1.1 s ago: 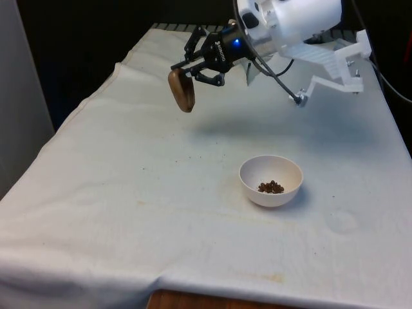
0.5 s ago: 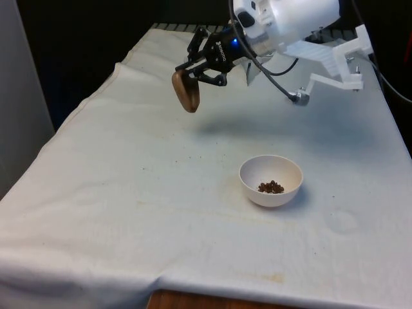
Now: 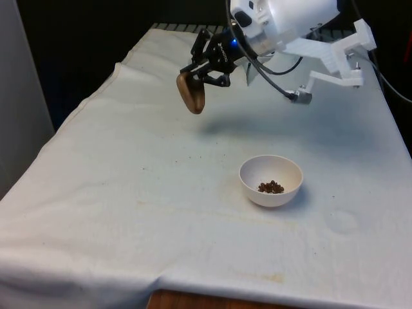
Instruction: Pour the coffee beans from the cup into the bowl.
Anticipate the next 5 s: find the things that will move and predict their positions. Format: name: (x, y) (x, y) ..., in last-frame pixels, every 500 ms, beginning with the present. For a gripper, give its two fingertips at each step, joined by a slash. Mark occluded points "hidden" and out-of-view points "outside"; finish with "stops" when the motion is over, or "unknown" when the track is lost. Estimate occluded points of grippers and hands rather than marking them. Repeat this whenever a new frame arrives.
brown wooden cup: (191, 93) (197, 96) (203, 99) (208, 104) (212, 109) (213, 114) (210, 118) (207, 122) (202, 124) (199, 124) (199, 124)
robot gripper: (181, 71)/(187, 77) (187, 75)/(192, 82) (192, 80)/(198, 87) (197, 84)/(203, 91) (201, 89)/(207, 97) (202, 95)/(207, 103) (199, 101)/(204, 108) (196, 105)/(202, 113) (194, 105)/(203, 117) (191, 96)/(205, 118) (190, 88)/(205, 114)

